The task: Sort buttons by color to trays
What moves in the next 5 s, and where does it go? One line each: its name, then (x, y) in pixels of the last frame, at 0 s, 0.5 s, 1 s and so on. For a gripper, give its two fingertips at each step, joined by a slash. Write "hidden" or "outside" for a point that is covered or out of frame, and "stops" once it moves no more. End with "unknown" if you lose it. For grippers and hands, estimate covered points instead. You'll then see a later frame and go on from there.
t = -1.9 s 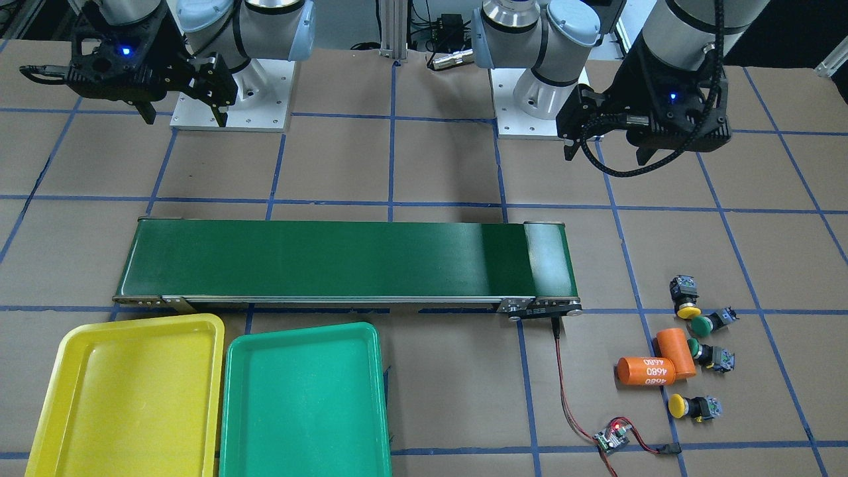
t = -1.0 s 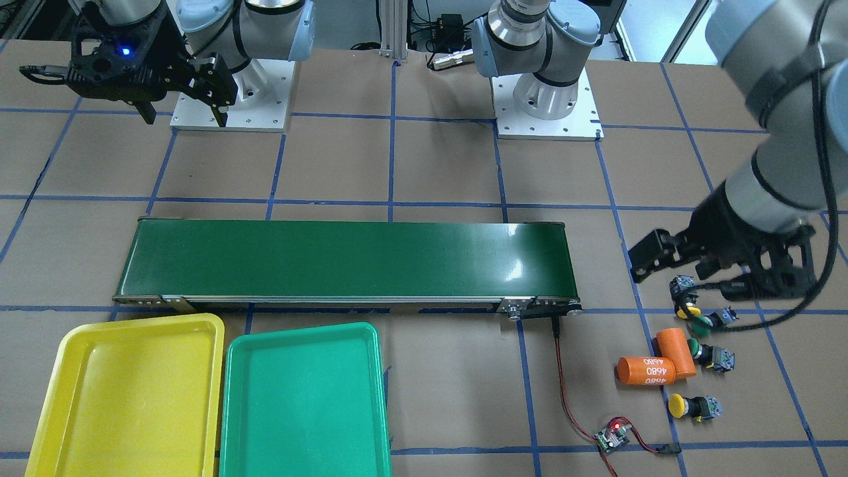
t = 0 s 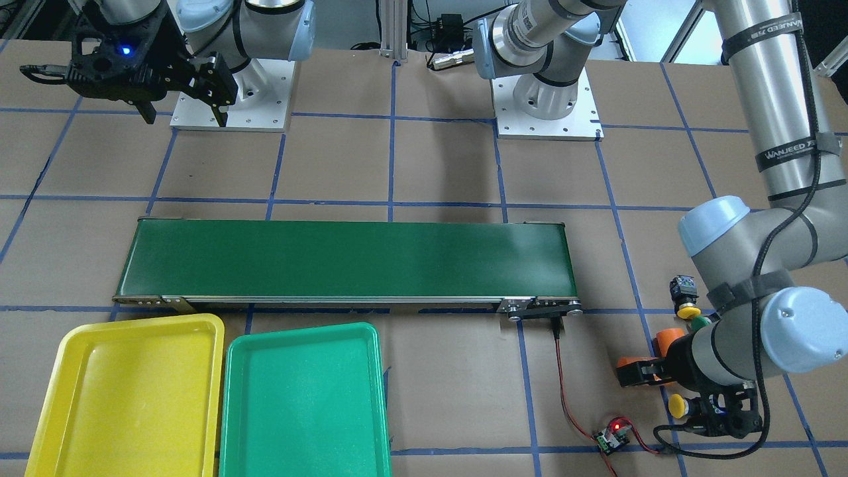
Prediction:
orange cylinder marked 4680: (645, 371) (646, 372) (646, 373) (633, 349) (616, 317) (594, 292) (561, 282) (528, 272) (509, 264) (500, 256) (488, 256)
robot's left gripper: (673, 373)/(624, 375) (675, 371)/(627, 364) (672, 376)/(624, 369) (672, 376)/(627, 373) (663, 349)/(619, 346) (599, 276)/(556, 276) (554, 259)/(511, 259) (540, 264)/(494, 263) (545, 255)/(497, 253) (631, 273)/(578, 267) (700, 345)/(649, 320)
robot's right gripper: (221, 124)/(154, 120) (222, 124)/(156, 119) (222, 124)/(156, 120) (223, 124)/(157, 120) (221, 128)/(154, 124) (214, 130)/(147, 124) (201, 134)/(134, 127) (191, 138)/(125, 128) (192, 138)/(126, 129) (191, 142)/(124, 133) (190, 150)/(124, 141)

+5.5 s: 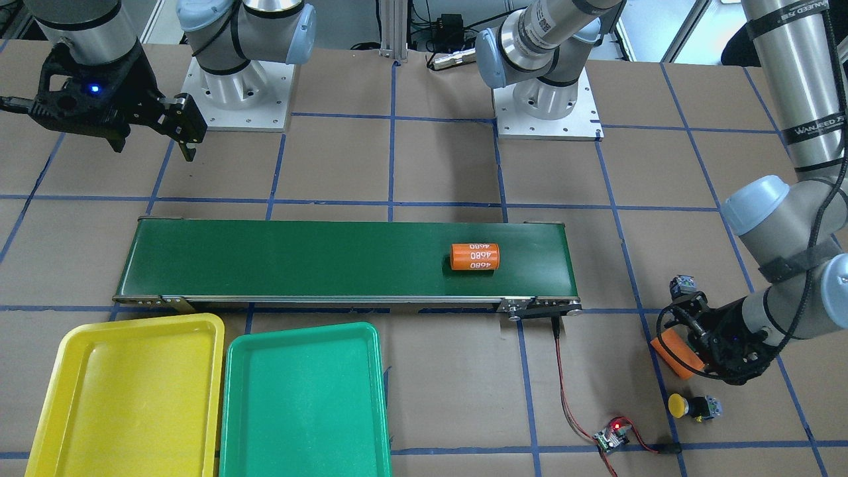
orange cylinder marked 4680: (474, 257) (465, 257) (454, 257) (443, 257) (432, 257) (422, 257) (412, 257) (402, 257) (392, 257) (381, 257) (371, 257)
robot's left gripper: (705, 367)/(667, 327) (698, 362)/(664, 322) (707, 375)/(671, 334) (708, 372)/(670, 331) (700, 365)/(663, 326) (697, 367)/(661, 329) (697, 367)/(660, 329) (704, 366)/(665, 327) (700, 366)/(662, 328) (696, 366)/(659, 328) (686, 361)/(651, 326)
robot's right gripper: (188, 158)/(122, 149) (190, 160)/(124, 151) (190, 164)/(124, 155) (188, 167)/(122, 158) (186, 170)/(119, 160) (186, 176)/(120, 167) (185, 177)/(119, 168) (182, 193)/(116, 183) (184, 203)/(118, 194) (177, 222)/(110, 213) (173, 228)/(105, 219)

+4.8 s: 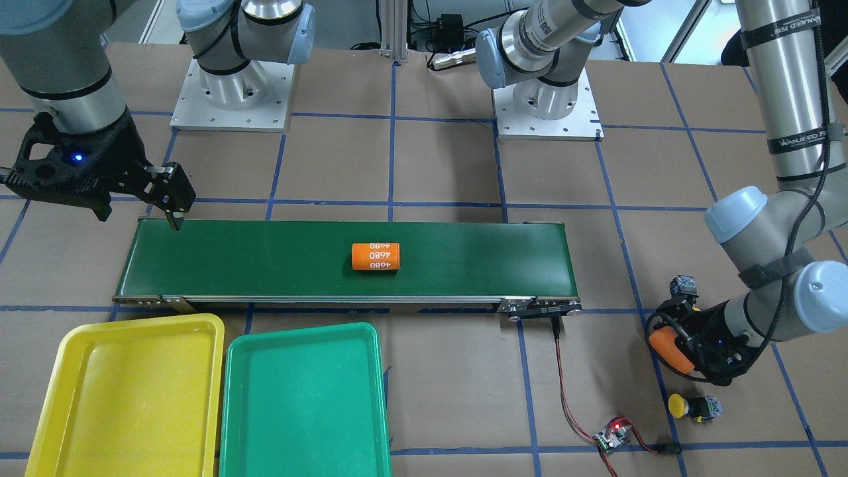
orange cylinder marked 4680: (375, 257) (365, 257) (354, 257) (343, 256) (332, 256) (321, 256) (310, 256) (299, 256) (287, 256) (276, 256) (265, 256)
plain orange cylinder: (673, 351) (667, 338) (656, 322) (576, 265) (531, 253) (513, 255) (503, 254) (493, 254) (482, 253) (471, 253) (461, 253)
robot's left gripper: (691, 364)/(655, 327) (686, 360)/(651, 327) (669, 309)/(626, 294) (581, 244)/(539, 250) (545, 248)/(505, 253) (539, 246)/(493, 247) (614, 266)/(565, 267) (705, 359)/(657, 364) (747, 413)/(695, 413) (738, 418)/(690, 416) (709, 406)/(667, 409)
robot's right gripper: (174, 227)/(106, 218) (163, 233)/(93, 223) (176, 244)/(111, 235) (189, 236)/(125, 228) (192, 227)/(127, 221) (194, 227)/(130, 221) (196, 229)/(132, 223) (200, 243)/(138, 236) (205, 250)/(145, 244) (207, 256)/(148, 249) (195, 234)/(132, 227)

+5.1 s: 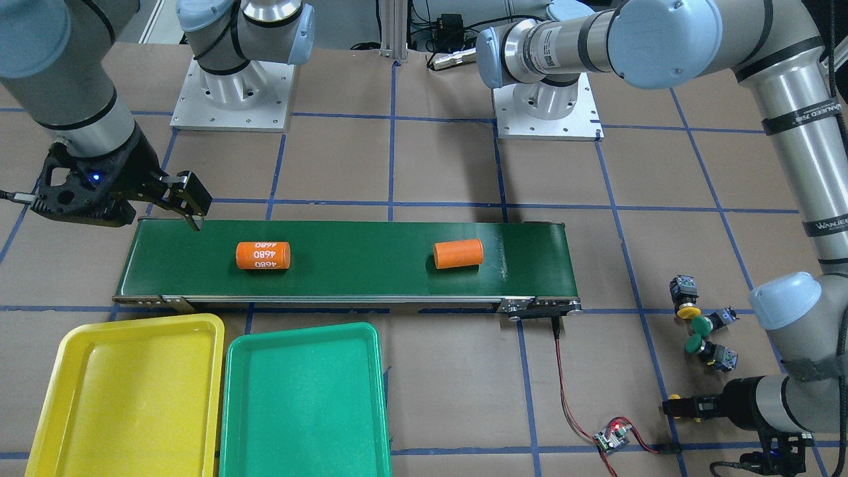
orange cylinder marked 4680: (262, 256) (250, 256) (240, 254) (227, 254) (215, 254) (202, 254) (190, 254) (179, 254) (167, 254) (154, 254) (142, 253)
plain orange cylinder: (458, 253) (446, 253) (436, 253) (424, 253) (412, 253) (401, 253) (389, 253) (378, 253) (367, 253) (355, 253) (343, 253)
yellow push button: (692, 407) (689, 394) (640, 332) (554, 261) (531, 264) (510, 268) (498, 265) (487, 264) (477, 264) (465, 264) (454, 264)
robot's left gripper: (705, 406)/(665, 408) (697, 397)/(661, 397) (642, 321)/(605, 321) (554, 255)/(516, 256) (529, 256)/(491, 257) (541, 258)/(494, 261) (632, 262)/(583, 269) (757, 344)/(706, 338) (736, 365)/(689, 353) (731, 365)/(684, 351) (740, 362)/(692, 348)
robot's right gripper: (196, 226)/(132, 219) (201, 200)/(137, 194) (198, 185)/(132, 179) (201, 173)/(135, 168) (204, 161)/(140, 157) (202, 158)/(138, 153) (200, 157)/(136, 152) (201, 147)/(137, 141) (217, 129)/(156, 120) (245, 155)/(184, 150) (245, 169)/(183, 163)

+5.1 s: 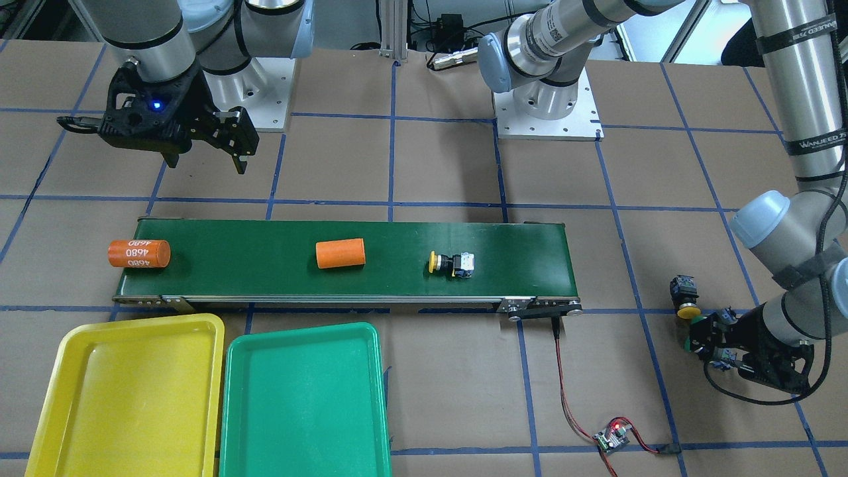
orange cylinder marked 4680: (139, 253) (109, 261) (78, 269) (65, 270) (66, 266) stops
plain orange cylinder: (341, 253) (329, 253) (318, 253) (307, 253) (295, 253) (286, 252) (276, 252) (263, 252) (251, 252) (240, 252) (228, 252)
yellow push button: (452, 264) (441, 264) (429, 264) (418, 264) (408, 264) (398, 264) (389, 264) (376, 264) (364, 264) (353, 264) (342, 264)
green push button: (710, 352) (710, 351) (709, 350) (709, 350) (699, 345) (628, 315) (557, 285) (516, 266) (500, 261) (491, 260) (481, 260)
robot's left gripper: (739, 361)/(691, 347) (728, 358)/(682, 342) (732, 360)/(685, 344) (727, 358)/(681, 342) (724, 356)/(685, 343) (667, 322)/(628, 317) (556, 276)/(517, 278) (518, 257)/(480, 259) (533, 257)/(486, 261) (563, 255)/(512, 261) (661, 276)/(613, 281)
robot's right gripper: (239, 170)/(176, 164) (229, 160)/(166, 156) (229, 158)/(168, 154) (227, 161)/(167, 153) (221, 161)/(161, 151) (219, 167)/(168, 145) (221, 173)/(182, 142) (222, 175)/(185, 142) (225, 179)/(190, 145) (228, 189)/(197, 153) (241, 201)/(215, 162)

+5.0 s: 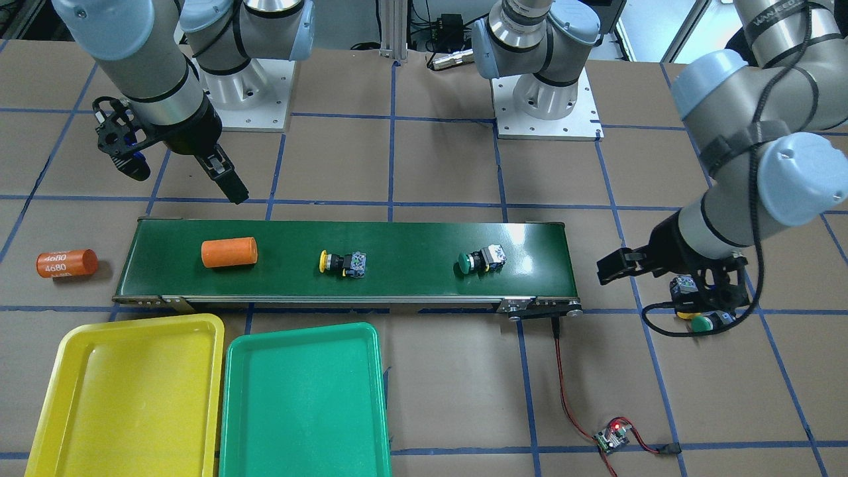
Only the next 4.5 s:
plain orange cylinder: (229, 252) (217, 252) (205, 252) (193, 252) (181, 252) (170, 251) (159, 250) (147, 250) (135, 249) (129, 249)
yellow push button: (343, 264) (331, 264) (320, 264) (308, 264) (296, 264) (283, 263) (255, 275) (214, 300) (173, 326) (151, 339)
green push button: (482, 260) (470, 260) (460, 260) (449, 260) (438, 260) (427, 260) (416, 260) (404, 260) (393, 260) (387, 260)
robot's left gripper: (653, 273)/(605, 280) (735, 298)/(691, 304) (752, 310)/(712, 320) (747, 314)/(710, 322) (745, 316)/(708, 325) (740, 319)/(705, 327) (732, 319)/(698, 327) (730, 319)/(696, 327) (732, 319)/(702, 326) (672, 304)/(634, 303)
robot's right gripper: (240, 200)/(214, 161) (261, 226)/(240, 187) (283, 259)/(264, 220) (293, 272)/(274, 234) (295, 277)/(276, 238) (296, 279)/(278, 243) (278, 275)/(270, 256) (238, 287)/(231, 267) (176, 329)/(171, 307) (150, 360)/(144, 338)

